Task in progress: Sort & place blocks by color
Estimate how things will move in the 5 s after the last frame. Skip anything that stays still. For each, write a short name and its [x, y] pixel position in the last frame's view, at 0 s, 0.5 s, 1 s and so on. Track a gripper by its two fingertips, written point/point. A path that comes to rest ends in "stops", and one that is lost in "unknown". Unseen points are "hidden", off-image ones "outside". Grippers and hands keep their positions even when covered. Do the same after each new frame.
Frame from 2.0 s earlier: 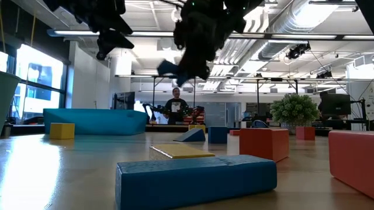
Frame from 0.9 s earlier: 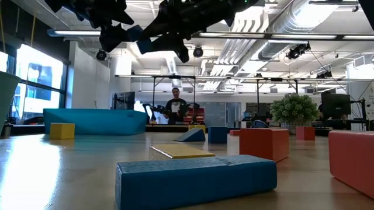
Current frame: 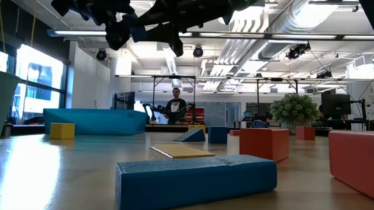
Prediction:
blue notched block: [134, 28] [134, 28] [133, 34] [125, 64] [115, 97] [110, 115] hidden hidden hidden hidden hidden
yellow rectangular block: [197, 130] [197, 130] [197, 130] [197, 130] [197, 130] [197, 130] [197, 130] [197, 130] [198, 130] [199, 128] [198, 113]
robot's left gripper: [139, 31]/[133, 13] [142, 28]/[139, 19] [142, 28]/[139, 19] [132, 65]/[132, 61] [116, 95]/[118, 93] [110, 110]/[113, 109] [110, 109]/[116, 107] [126, 88]/[133, 84] [131, 76]/[136, 71] [131, 76]/[136, 71] [128, 77]/[132, 73]
robot's right gripper: [134, 26]/[136, 34] [134, 27]/[136, 35] [133, 24]/[138, 39] [142, 40]/[148, 56] [156, 63]/[165, 76] [165, 75]/[175, 84] [181, 85]/[190, 92] [188, 108]/[199, 112] [194, 127]/[204, 129] [200, 130]/[200, 130] [196, 115]/[196, 115]

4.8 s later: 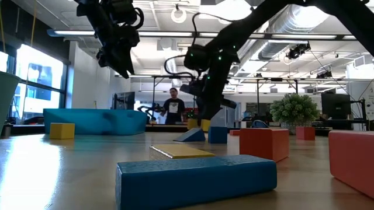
yellow rectangular block: [199, 125] [198, 94] [261, 67] [311, 45] hidden hidden hidden hidden hidden hidden hidden
robot's left gripper: [128, 77]/[132, 73] [127, 78]/[131, 73] [129, 77]/[133, 72] [143, 68]/[148, 61] [167, 44]/[172, 32] [173, 33]/[179, 20] [182, 43]/[188, 30] [188, 85]/[197, 77] [185, 114]/[194, 109] [186, 121]/[196, 117] [188, 125]/[197, 121]
robot's right gripper: [199, 125]/[199, 125] [199, 96]/[199, 96] [251, 72]/[251, 72] [329, 43]/[329, 43] outside outside outside outside outside outside outside

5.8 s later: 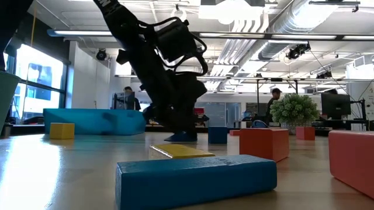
blue wedge block: [182, 136] [181, 136] [161, 108] [141, 79] [121, 82] [114, 84] [112, 84] hidden hidden hidden hidden
robot's left gripper: [183, 139]/[191, 139] [185, 139]/[189, 138] [182, 89]/[185, 87] [151, 71]/[153, 70] [125, 85]/[127, 85] [116, 88]/[119, 87] [115, 88]/[119, 87] [114, 88]/[120, 87] [114, 88]/[120, 87] [115, 88]/[121, 87] [118, 86]/[125, 85]
robot's right gripper: outside outside outside [341, 56]/[354, 59] [278, 66]/[289, 67] [269, 84]/[276, 83] [273, 90]/[278, 89] [281, 94]/[285, 92] [298, 104]/[305, 103] [297, 117]/[309, 117] [295, 124]/[309, 125]

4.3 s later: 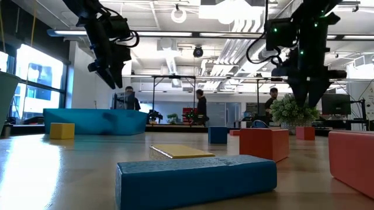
red cube: [305, 133] [305, 133] [305, 133] [304, 131] [281, 109] [236, 63] [215, 21] hidden hidden hidden hidden
robot's left gripper: [114, 88]/[120, 87] [118, 86]/[125, 85] [118, 86]/[125, 85] [119, 86]/[126, 85] [125, 85]/[132, 82] [142, 72]/[146, 60] [164, 36]/[165, 17] outside outside outside outside
robot's right gripper: [299, 110]/[309, 110] [297, 122]/[310, 122] [297, 130]/[311, 131] [301, 133]/[308, 134] [272, 111]/[278, 113] [228, 60]/[232, 64] [210, 16]/[212, 23] outside outside outside outside

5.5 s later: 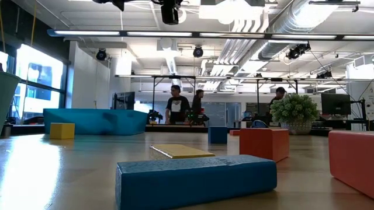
red cube: hidden hidden hidden hidden [167, 2] [113, 6] [22, 13] hidden hidden hidden hidden
robot's left gripper: outside outside outside outside [187, 1]/outside [123, 17]/[125, 5] [14, 27]/[8, 16] outside outside outside outside
robot's right gripper: outside outside outside outside outside outside [200, 5]/[206, 18] [203, 16]/[210, 30] [228, 48]/[236, 64] [299, 85]/[311, 93] [346, 97]/[356, 98]

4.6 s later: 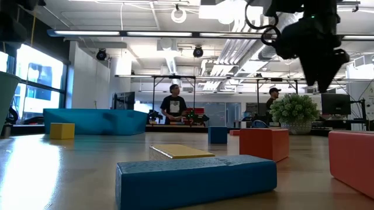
long yellow plank: hidden hidden hidden hidden hidden hidden [343, 99] [340, 40] hidden hidden hidden
robot's left gripper: outside outside outside [89, 23]/[88, 4] [103, 26]/[101, 11] [110, 31]/[108, 20] [112, 35]/[114, 24] [122, 31]/[129, 16] stops
robot's right gripper: [310, 87]/[321, 93] [351, 101]/[360, 101] [346, 113]/[364, 110] [336, 125]/[362, 123] [337, 141]/[370, 144] [353, 145]/[366, 146] [329, 109]/[338, 112] outside outside outside outside

